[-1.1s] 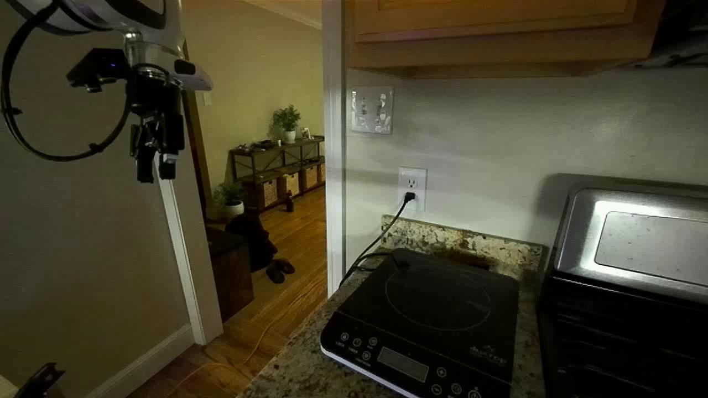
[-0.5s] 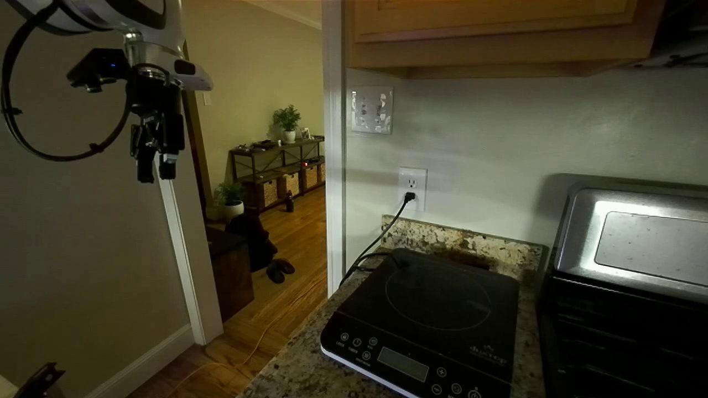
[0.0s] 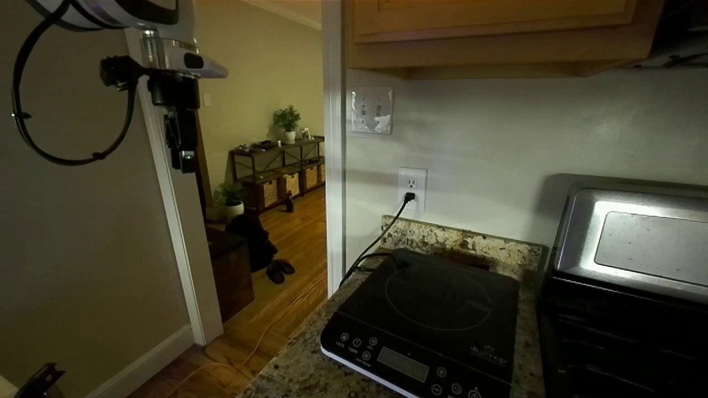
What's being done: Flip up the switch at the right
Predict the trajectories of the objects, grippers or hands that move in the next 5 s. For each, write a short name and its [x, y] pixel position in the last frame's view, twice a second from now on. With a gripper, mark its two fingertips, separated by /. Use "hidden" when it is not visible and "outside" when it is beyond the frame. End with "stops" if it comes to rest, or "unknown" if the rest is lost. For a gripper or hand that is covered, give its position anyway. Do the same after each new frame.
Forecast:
gripper: [190, 171]/[180, 167] [217, 156]/[215, 145] [264, 137]/[263, 119] [290, 134]/[291, 112] [294, 131]/[296, 107] [333, 126]/[338, 95] [347, 135]/[352, 102] [346, 132]/[351, 100] [355, 132]/[358, 101] [350, 128]/[349, 98] [358, 110]/[353, 80]

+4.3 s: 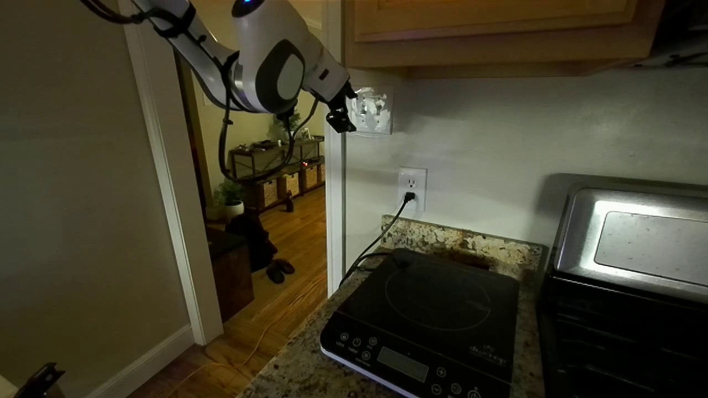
gripper: [353, 129]/[353, 98] [353, 120]/[350, 90] [363, 107]/[358, 76] [363, 123]/[360, 94] [362, 125]/[359, 95] [362, 125]/[359, 95] [361, 121]/[358, 92] [363, 118]/[359, 89] [363, 112]/[359, 83] [355, 116]/[351, 88] [335, 128]/[330, 103]

